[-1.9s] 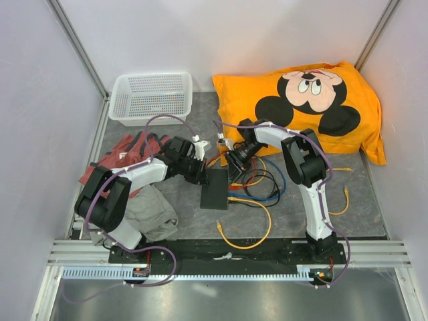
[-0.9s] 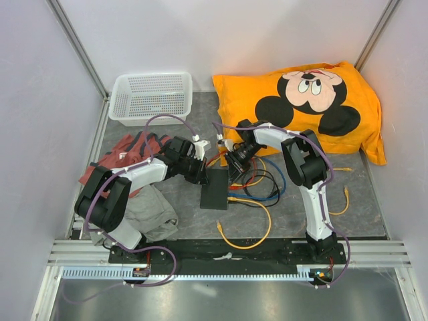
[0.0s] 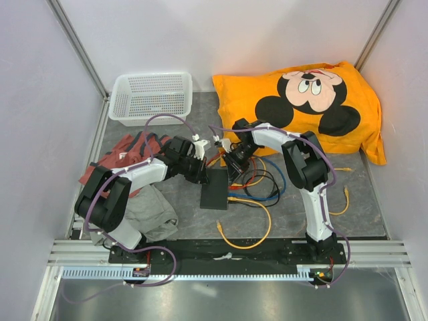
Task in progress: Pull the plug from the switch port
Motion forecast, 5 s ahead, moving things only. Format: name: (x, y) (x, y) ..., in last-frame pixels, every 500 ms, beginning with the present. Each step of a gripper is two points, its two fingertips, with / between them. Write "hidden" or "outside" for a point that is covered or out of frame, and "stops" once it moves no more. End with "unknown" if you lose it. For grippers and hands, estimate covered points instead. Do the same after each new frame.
yellow ethernet cable: (241, 168) (243, 166) (247, 163) (249, 162) (249, 162) (246, 161) (235, 157) (226, 138) (280, 124) (358, 153) (349, 188)
robot's left gripper: (209, 182)/(209, 182) (209, 181)/(209, 181) (209, 181)/(209, 181) (209, 181)/(209, 181) (209, 181)/(209, 181) (209, 181)/(209, 181) (209, 180)/(209, 180) (205, 177)/(205, 177) (205, 166)/(205, 166) (209, 169)/(209, 169) (210, 169)/(210, 169)
robot's right gripper: (231, 183)/(232, 183) (237, 181)/(237, 180) (240, 172)/(240, 172) (232, 156)/(234, 152) (242, 174)/(245, 166) (242, 173)/(243, 171) (218, 150)/(218, 149) (209, 131)/(210, 130) (267, 103)/(268, 102) (330, 137)/(331, 136) (324, 190)/(325, 190)

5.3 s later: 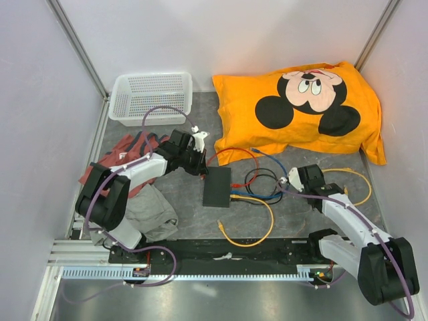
yellow ethernet cable: (348, 187) (341, 193) stops
robot's left gripper: (208, 173)/(208, 173) (207, 176)/(207, 176) (206, 178)/(206, 178) (204, 182)/(204, 182) (207, 172)/(207, 172) (211, 155)/(211, 155) (214, 186)/(214, 186) (214, 182)/(214, 182) stops
robot's right gripper: (324, 197)/(325, 197) (301, 178)/(313, 160) (248, 172)/(257, 162) (230, 175)/(235, 170) (232, 177)/(238, 171) (237, 180)/(242, 175) (237, 187)/(241, 183) (233, 188)/(236, 185) (234, 188)/(236, 186) stops

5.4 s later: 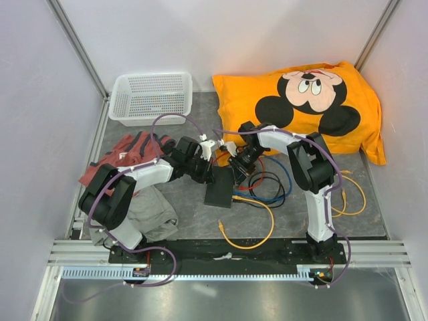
red ethernet cable: (239, 167) (239, 167) (240, 167) (242, 165) (251, 167) (253, 167) (253, 167) (253, 167) (250, 166) (239, 160) (256, 164)
robot's right gripper: (238, 187)/(238, 186) (238, 186)/(238, 185) (239, 185)/(239, 185) (241, 181)/(241, 180) (249, 170)/(249, 170) (245, 152)/(247, 149) (253, 184)/(256, 176) (249, 189)/(252, 181) (243, 181)/(243, 180) (230, 149)/(231, 150) (247, 143)/(247, 144)

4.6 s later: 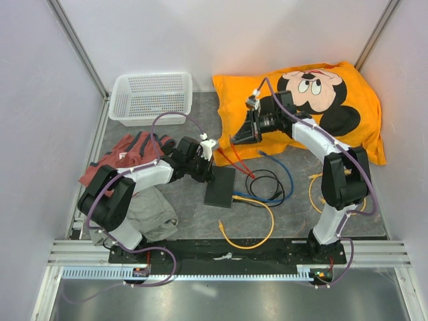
red ethernet cable: (237, 159) (264, 160) (304, 151) (340, 159) (354, 174) (345, 184) (340, 192) stops
coiled black cable: (264, 189) (267, 188) (275, 183) (275, 184) (266, 189) stops
robot's right gripper: (231, 142)/(232, 143) (256, 144)/(256, 145) (289, 128)/(290, 127) (339, 144)/(340, 143) (327, 174)/(328, 173) (315, 192)/(316, 191) (303, 171)/(314, 157) (248, 179)/(252, 175) (236, 188)/(240, 187) (233, 191)/(237, 190) (232, 193)/(234, 192)

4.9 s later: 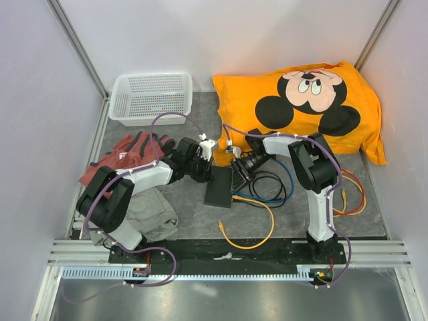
blue ethernet cable: (268, 179) (268, 179) (268, 179) (268, 179) (268, 179) (271, 179) (273, 178) (275, 177) (276, 180) (276, 183) (276, 184)
robot's right gripper: (232, 192)/(234, 192) (232, 194)/(235, 193) (234, 193)/(236, 192) (235, 193)/(236, 193) (236, 192)/(236, 192) (240, 189)/(240, 188) (242, 186)/(242, 186) (244, 182)/(244, 182) (246, 183)/(249, 179) (245, 192)/(248, 188) (249, 195)/(252, 190)

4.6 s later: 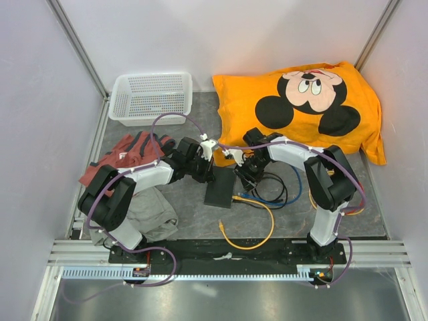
blue ethernet cable: (276, 184) (276, 184) (282, 172) (291, 153) (334, 159) (316, 187) stops
coiled black cable: (267, 191) (267, 191) (268, 189) (269, 186) (288, 187) (279, 194) (276, 194) stops
robot's right gripper: (246, 192)/(248, 187) (250, 197)/(252, 192) (252, 194)/(252, 194) (279, 134)/(279, 134) (366, 121)/(366, 121) (341, 166)/(341, 166) (322, 158)/(337, 158) (259, 176)/(265, 170) (242, 195)/(245, 194) (233, 194)/(236, 193) (231, 194)/(233, 194)

